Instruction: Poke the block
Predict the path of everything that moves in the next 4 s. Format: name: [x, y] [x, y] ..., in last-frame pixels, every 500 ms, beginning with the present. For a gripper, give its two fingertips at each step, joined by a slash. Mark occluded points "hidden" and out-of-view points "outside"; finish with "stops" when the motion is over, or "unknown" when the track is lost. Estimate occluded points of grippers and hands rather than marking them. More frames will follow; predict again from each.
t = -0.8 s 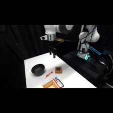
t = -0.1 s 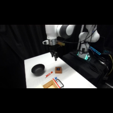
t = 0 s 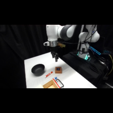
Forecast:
black robot gripper: [53, 58]/[56, 62] [56, 63]/[58, 64] [58, 66]/[58, 66] [58, 67]/[59, 67] [58, 68]/[59, 68] [58, 68]/[59, 68] [58, 64]/[59, 65] [58, 60]/[58, 61] [58, 56]/[59, 57]

